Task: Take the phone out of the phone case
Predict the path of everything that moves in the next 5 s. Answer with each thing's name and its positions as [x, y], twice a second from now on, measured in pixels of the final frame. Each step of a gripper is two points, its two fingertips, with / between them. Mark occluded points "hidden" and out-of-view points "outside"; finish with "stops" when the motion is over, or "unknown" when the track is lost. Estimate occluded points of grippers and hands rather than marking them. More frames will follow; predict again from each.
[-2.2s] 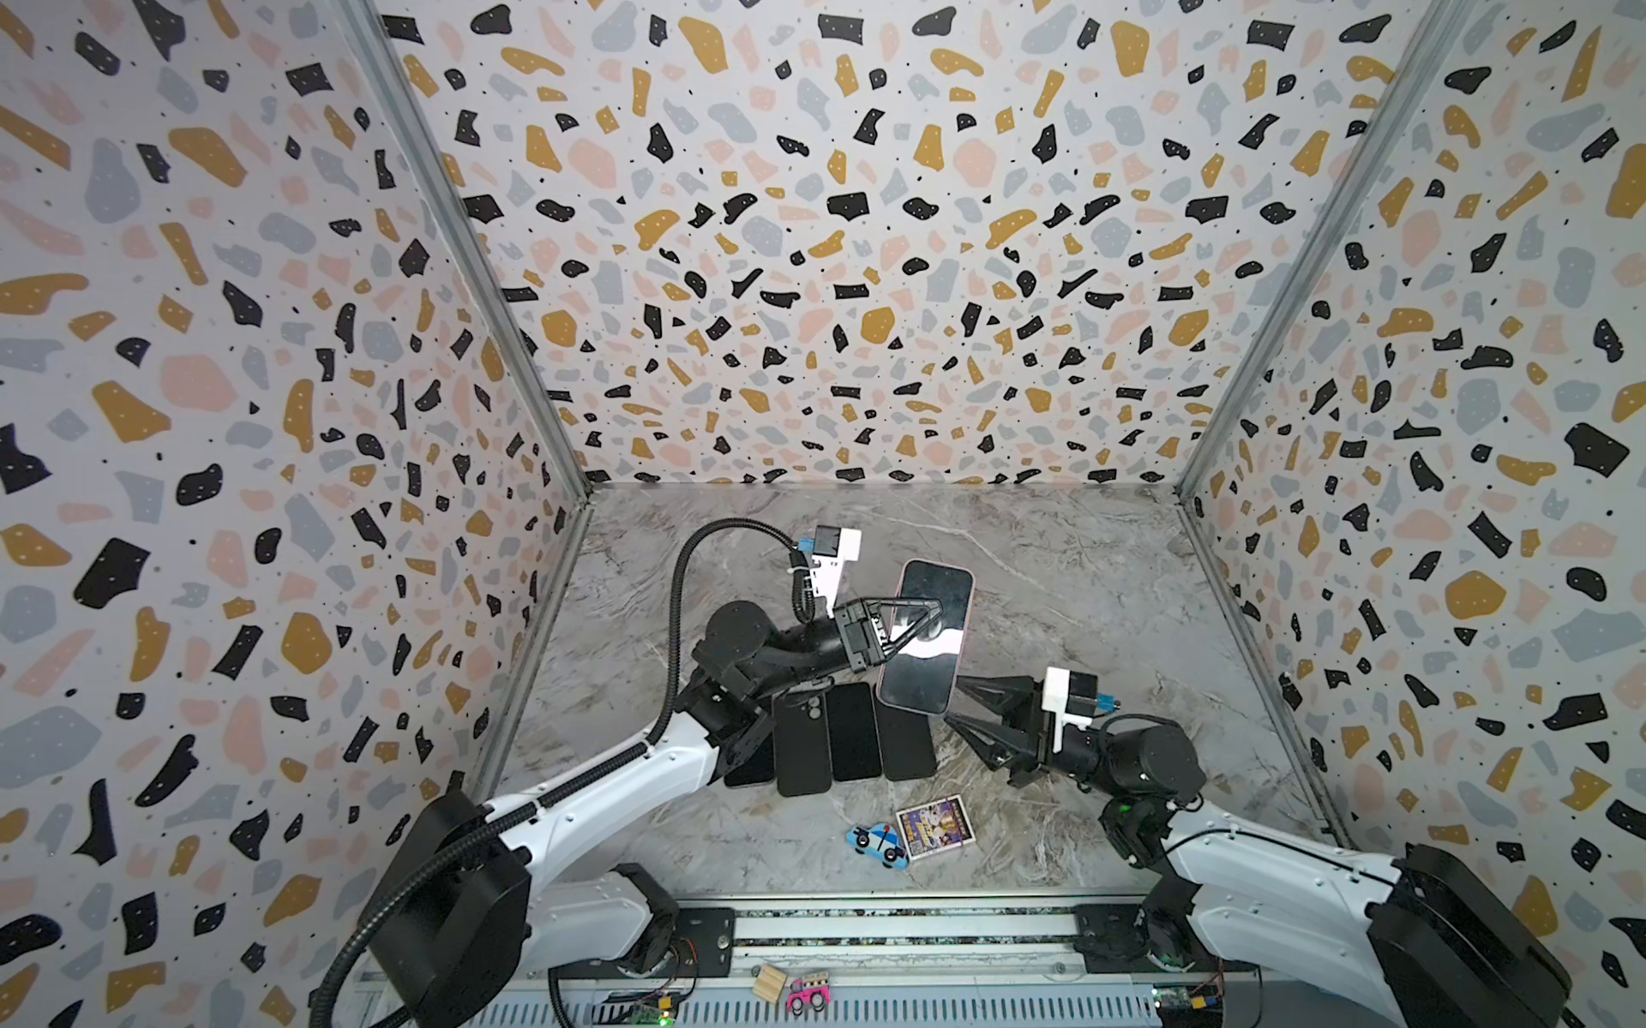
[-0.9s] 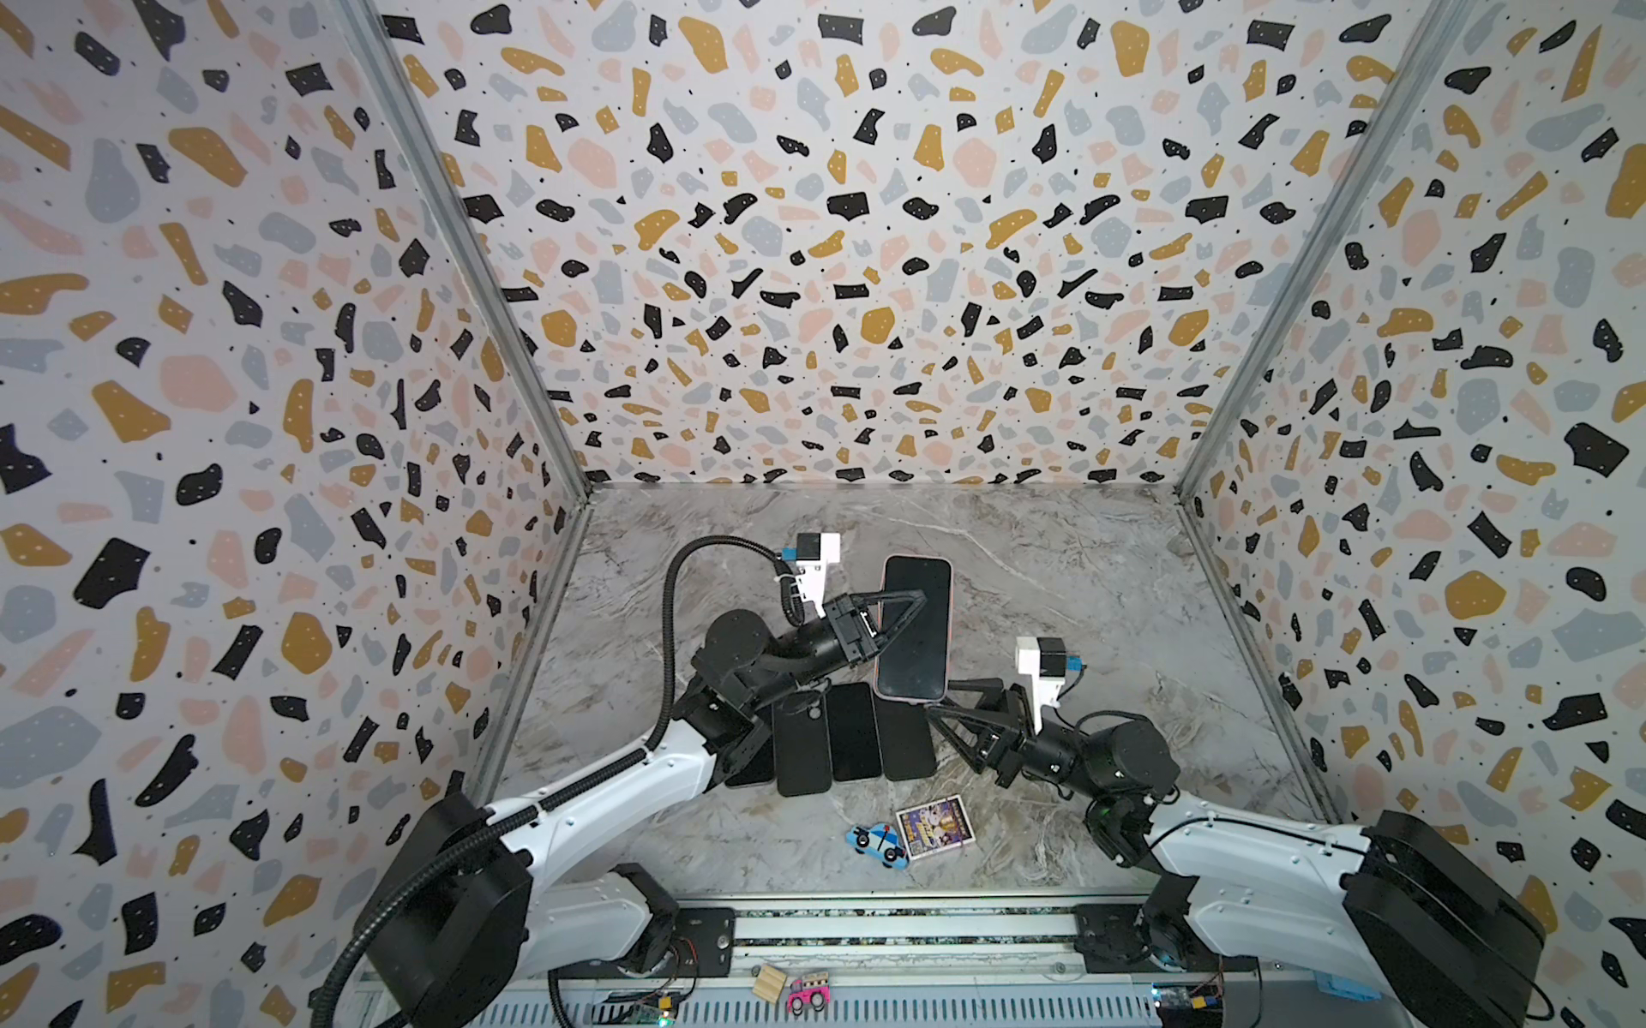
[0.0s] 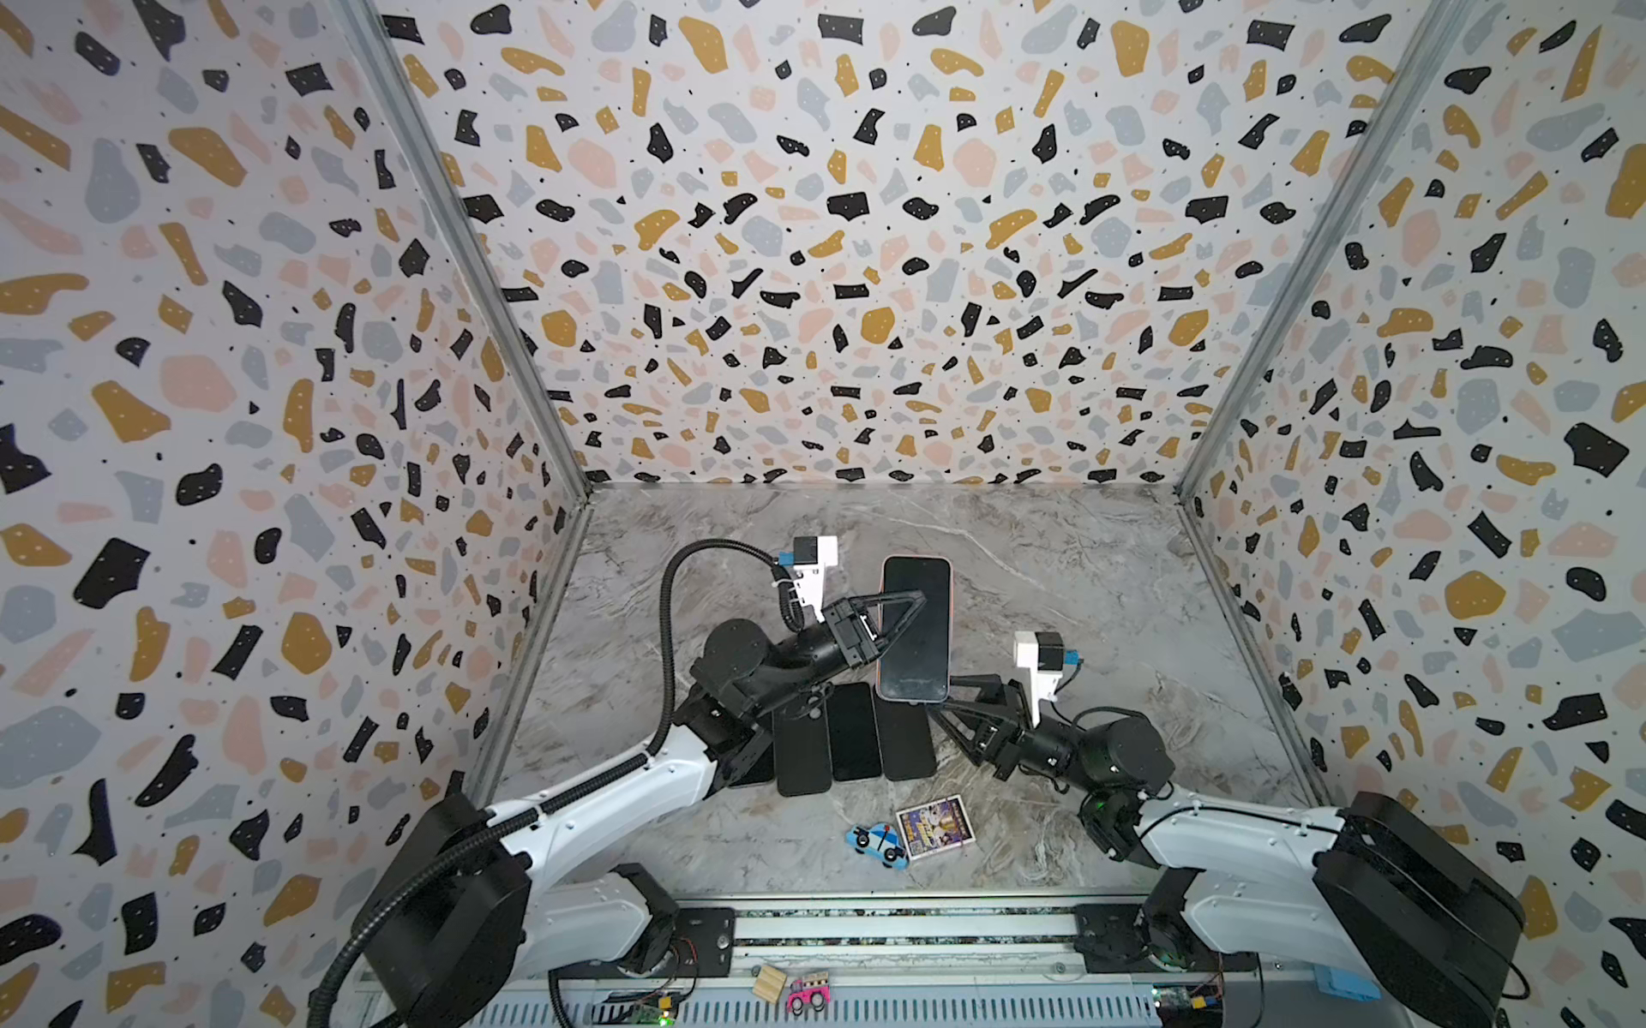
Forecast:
black smartphone: [913, 630] [916, 640] [934, 653] [948, 655] [951, 659] [955, 660] [956, 662] [955, 665] [956, 669] stops
pink phone case: [916, 630] [916, 640] [934, 653] [948, 655] [953, 659] [955, 660] [957, 662] [958, 665] [960, 669] stops
robot's left gripper: [925, 602]/[926, 601] [926, 613]/[927, 612] [944, 630]/[944, 628] [949, 648]/[955, 632] [898, 623]/[932, 619] [926, 653]/[980, 715] [939, 688]/[974, 751] [941, 682]/[971, 736] [949, 681]/[972, 721] [955, 683]/[968, 704] [966, 693]/[969, 698]
robot's right gripper: [929, 700]/[929, 680] [934, 687]/[933, 683] [953, 697]/[954, 695] [964, 700]/[965, 699] stops

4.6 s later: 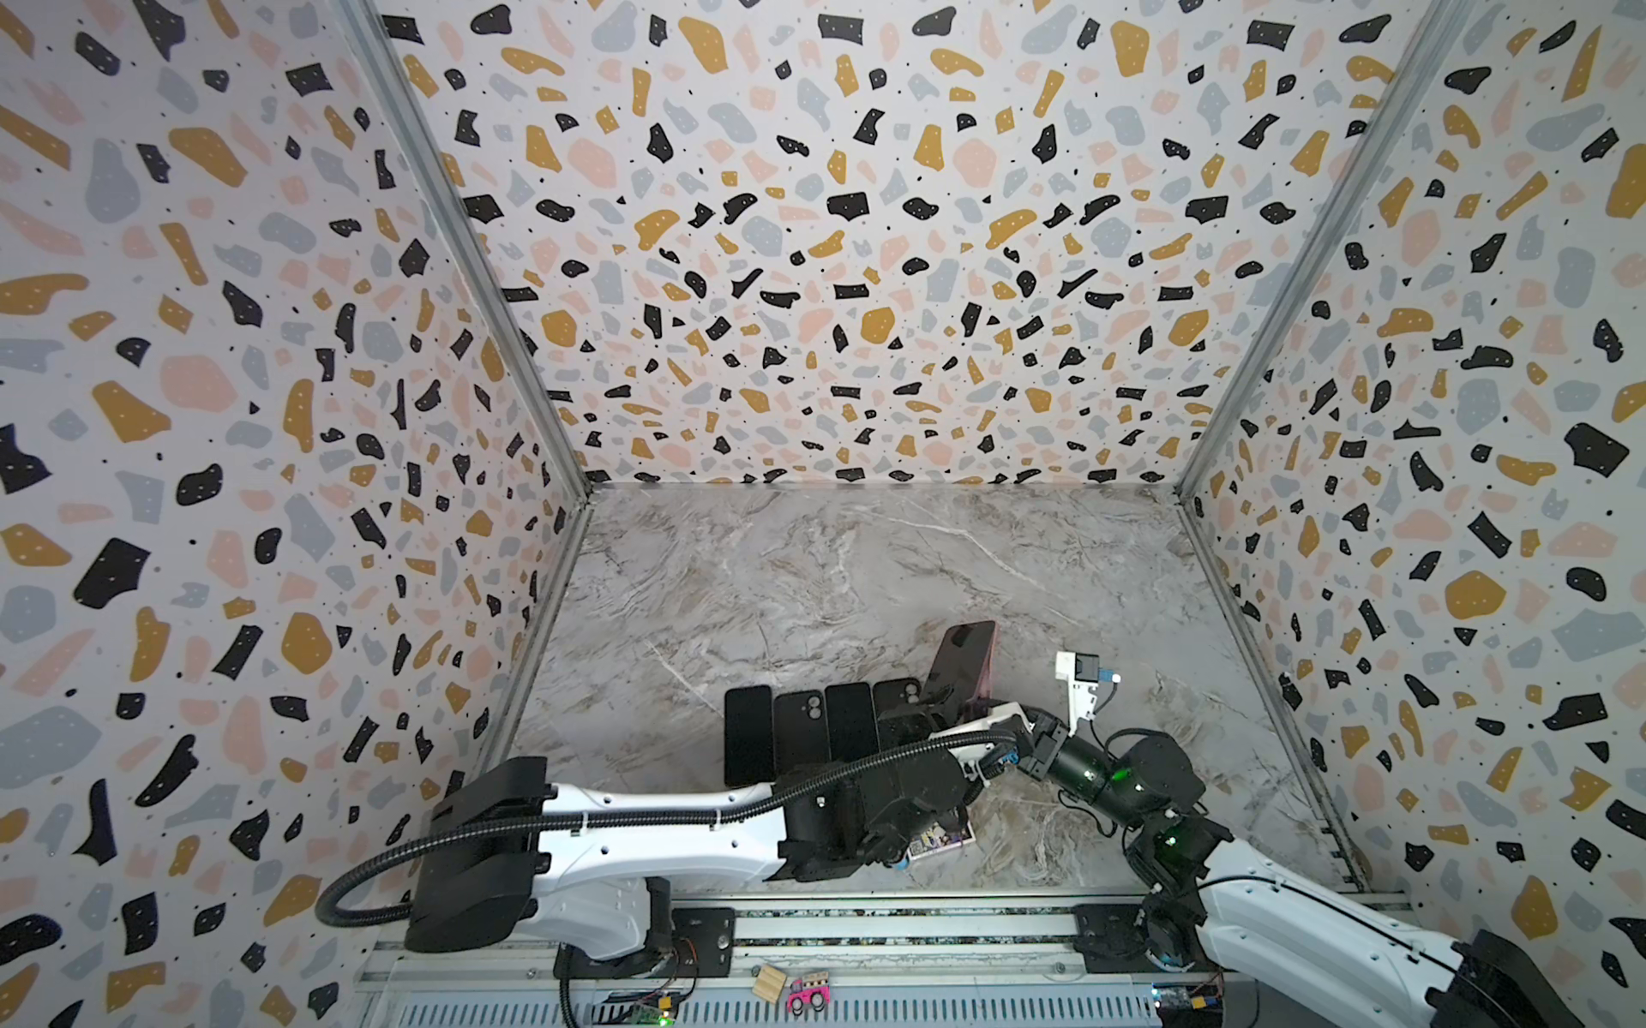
black smartphone: [957, 673] [959, 682] [953, 682] [948, 691] [945, 703] stops
pink phone case: [962, 673] [966, 678] [967, 672] [1012, 648] [1059, 625] [1067, 628] [1076, 632] [1077, 633] [1075, 637] [1054, 655] [1019, 702]
robot's left gripper: [956, 683]/[967, 701] [967, 695]/[971, 701] [959, 694]/[962, 700] [946, 695]/[950, 701] [961, 708]/[964, 714] [984, 717]/[986, 722] [985, 726]/[987, 730] [982, 726]/[984, 737] [983, 725]/[990, 752] [965, 695]/[987, 733] [826, 628]/[889, 656]
robot's right gripper: [972, 703]/[973, 703] [974, 705]/[974, 704] [976, 710]/[976, 709] [999, 705]/[1002, 707] [1067, 667]/[1071, 669] [1081, 674]/[1085, 676] [1083, 676]/[1087, 678] [1085, 676]/[1089, 677] [1083, 679]/[1087, 681] [1067, 692]/[1071, 694] [1038, 736]/[1043, 737]

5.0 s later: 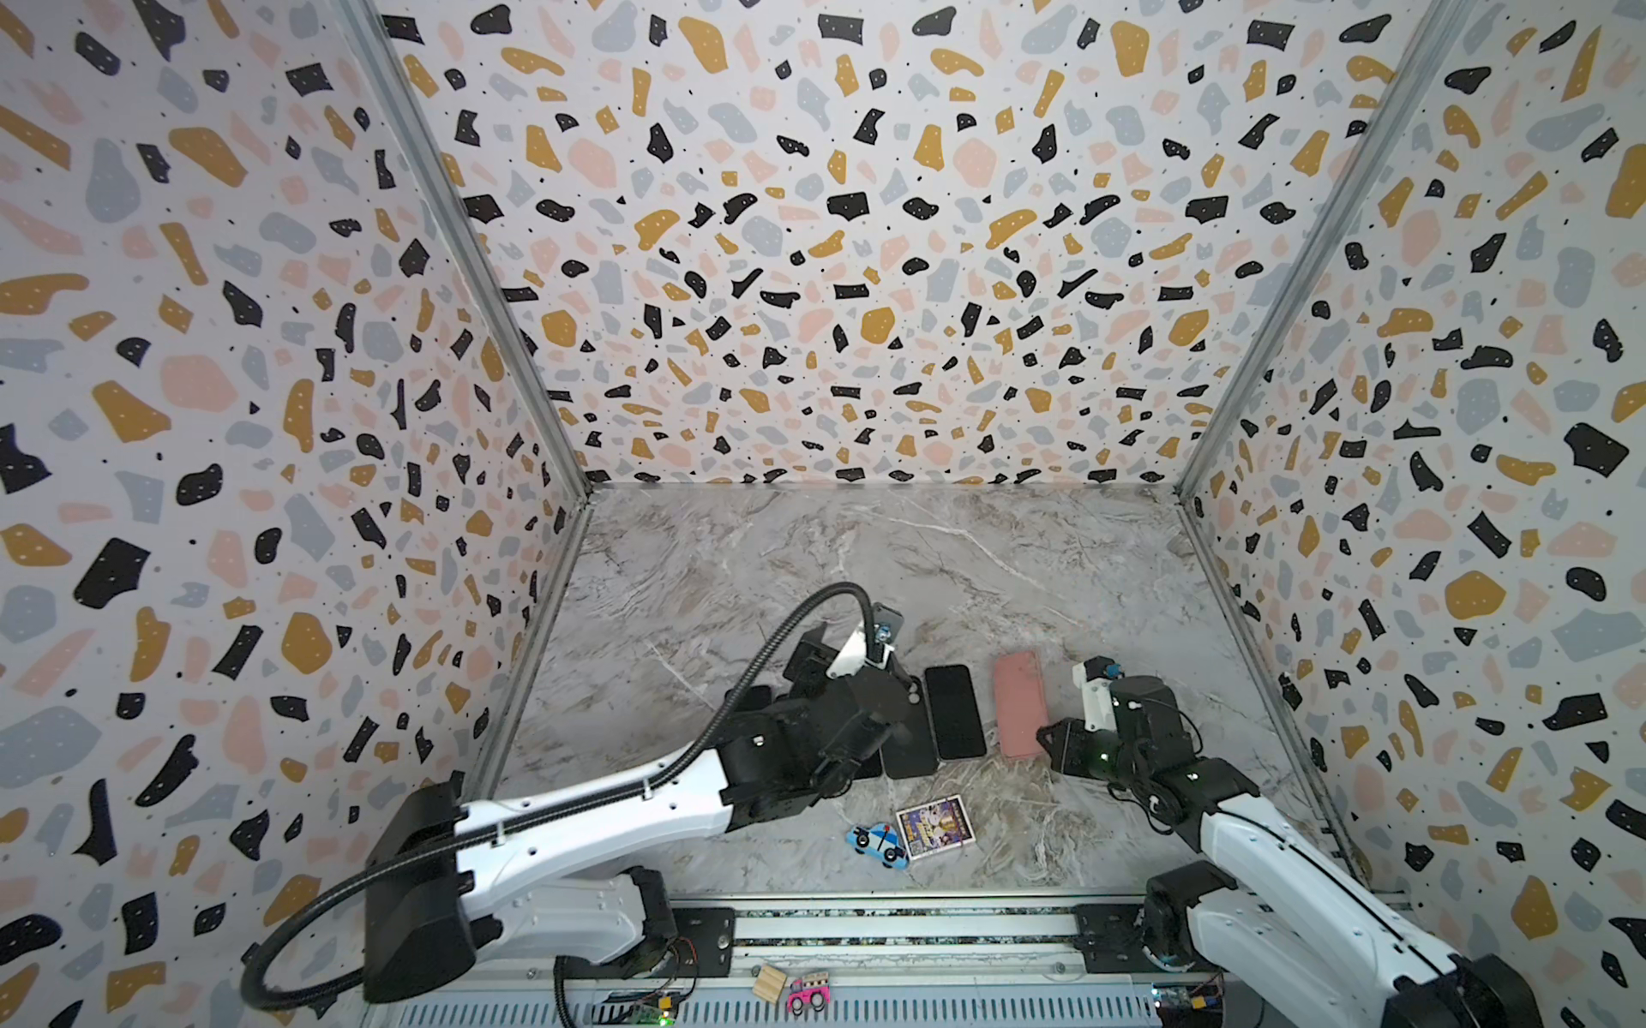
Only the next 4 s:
pink phone case: [1019, 702] [1011, 707] [1000, 711] [990, 718] stops
robot's left gripper: [826, 628]/[889, 656] [778, 608]/[858, 629] [763, 604]/[846, 622] [766, 606]/[848, 626] [767, 609]/[848, 630] [759, 616]/[840, 634] [631, 640]/[709, 619] [589, 685]/[662, 656] [607, 674]/[678, 654]
robot's right gripper: [1038, 736]/[1043, 737] [1029, 741]/[1034, 742] [1019, 745]/[1024, 745] [1004, 754]/[1009, 755] [1001, 754]/[1013, 756] [992, 734]/[1032, 737] [1032, 647]/[1093, 648] [1067, 649]/[1133, 647] [1063, 652]/[1131, 643]

